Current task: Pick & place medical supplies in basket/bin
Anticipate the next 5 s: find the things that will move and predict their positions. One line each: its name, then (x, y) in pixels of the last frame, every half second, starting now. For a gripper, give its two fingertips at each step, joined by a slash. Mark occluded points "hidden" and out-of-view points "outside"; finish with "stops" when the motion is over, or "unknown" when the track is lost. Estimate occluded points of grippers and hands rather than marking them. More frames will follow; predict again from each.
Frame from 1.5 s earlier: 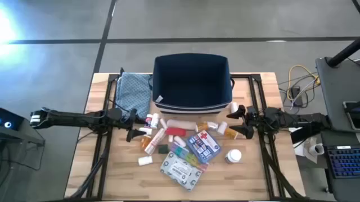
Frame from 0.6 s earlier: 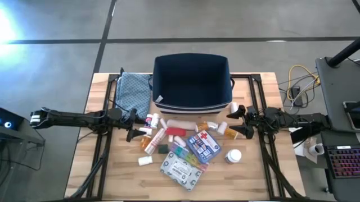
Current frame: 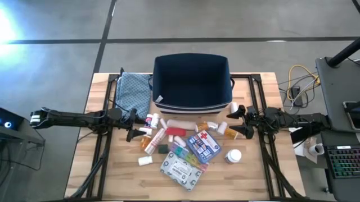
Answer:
robot's right gripper: (229, 127)/(226, 117) (229, 127)/(226, 117) (229, 127)/(226, 117) (229, 127)/(226, 117) (229, 127)/(226, 117) (229, 127)/(226, 117) (229, 127)/(226, 117) (230, 119)/(226, 118) (229, 115)/(226, 113) (225, 121)/(224, 120) (224, 119)/(232, 119)

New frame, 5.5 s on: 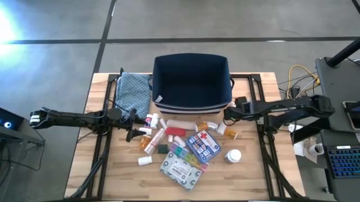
small white pill bottle: (234, 108) hidden hidden (233, 114) (224, 96) (211, 86) (190, 92) stops
robot's left gripper: (147, 125)/(147, 133) (147, 125)/(147, 133) (147, 125)/(147, 133) (147, 125)/(147, 133) (147, 125)/(147, 133) (147, 125)/(147, 133) (147, 125)/(147, 133) (147, 125)/(147, 133) (147, 125)/(147, 133) (147, 125)/(147, 133) (149, 121)/(150, 121)
robot's right gripper: (231, 111)/(242, 110) (230, 109)/(240, 108) (233, 114)/(238, 112) (228, 128)/(231, 125) (222, 104)/(220, 101) (208, 89)/(212, 85) (209, 79)/(215, 72) (230, 107)/(234, 97) (237, 128)/(242, 119) (232, 132)/(236, 123) (228, 131)/(233, 123)

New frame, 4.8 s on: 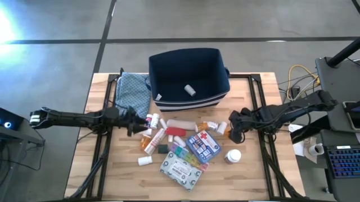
small white pill bottle: (145, 160) (145, 160) (145, 160) (145, 160) (145, 160) (145, 160) (145, 161) (145, 162) (145, 157) (156, 107) (177, 78)
robot's left gripper: (149, 124)/(149, 128) (150, 121)/(150, 121) (138, 135)/(137, 144) (138, 151)/(140, 162) (142, 160)/(144, 171) (141, 156)/(144, 167) (144, 156)/(147, 166) (144, 155)/(146, 164) (142, 165)/(143, 170) (155, 97)/(158, 102) (168, 70)/(174, 77)
robot's right gripper: (229, 132)/(233, 124) (224, 129)/(230, 122) (222, 127)/(228, 121) (222, 126)/(227, 119) stops

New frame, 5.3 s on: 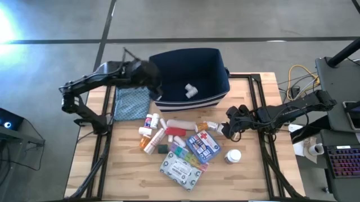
small white pill bottle: (192, 93) (193, 95) (195, 97) stops
small white pill bottle: (145, 131) (145, 131) (145, 131) (145, 131) (146, 131) (147, 131) (153, 131) (160, 82) (175, 80) (182, 84) (187, 87)
robot's left gripper: (152, 75)/(160, 86) (136, 119)/(139, 132) (140, 128)/(142, 140) (140, 126)/(142, 136) (144, 128)/(145, 134) (144, 129)/(145, 134) (146, 132)/(147, 138) (160, 77)/(164, 82) (165, 72)/(175, 80) (164, 97)/(171, 108) (162, 105)/(169, 115)
robot's right gripper: (222, 124)/(227, 117) (222, 124)/(227, 117) (222, 124)/(227, 117) (222, 124)/(227, 117) (222, 124)/(227, 118) (222, 124)/(227, 118) (222, 124)/(227, 118) (221, 121)/(227, 115) (221, 123)/(227, 117) (231, 133)/(234, 125) (231, 136)/(234, 129)

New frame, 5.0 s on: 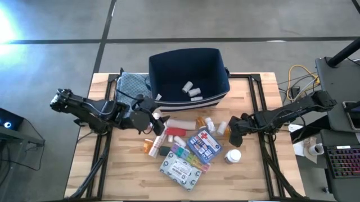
amber pill bottle: (231, 134) (231, 132) (226, 125) (217, 97) hidden (204, 81) stops
robot's left gripper: (162, 105)/(169, 115) (162, 106)/(169, 116) (162, 106)/(169, 116) (162, 106)/(169, 116) (161, 106)/(169, 116) (136, 116)/(146, 122) (144, 137)/(153, 140) (142, 142)/(152, 145) (143, 145)/(151, 148) (147, 142)/(150, 143) (159, 97)/(164, 100)
robot's right gripper: (231, 136)/(234, 129) (230, 135)/(234, 129) (223, 130)/(226, 125) (214, 103)/(218, 97) (202, 74)/(210, 67) (202, 79)/(211, 68) (207, 81)/(217, 70) stops

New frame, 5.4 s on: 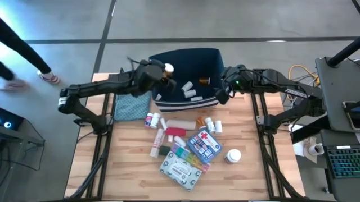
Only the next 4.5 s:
orange pill bottle with white cap: (168, 71) (179, 96) stops
small white pill bottle: (218, 127) (218, 127) hidden hidden hidden (213, 125) (219, 102) (209, 81) (196, 77) (186, 82)
robot's left gripper: (165, 68)/(172, 73) (168, 76)/(177, 84) (170, 84)/(178, 93) (170, 84)/(178, 93) (170, 84)/(178, 93) (170, 84)/(178, 93) (170, 84)/(179, 93) (171, 87)/(179, 96) (166, 93)/(174, 102) (166, 92)/(174, 103)
robot's right gripper: (216, 89)/(225, 78) (228, 109)/(239, 102) (219, 128)/(230, 125) (216, 130)/(226, 126) (218, 127)/(223, 122) (219, 129)/(223, 124) (218, 106)/(221, 102) (214, 70)/(220, 65) (206, 79)/(215, 68) (228, 120)/(235, 106)

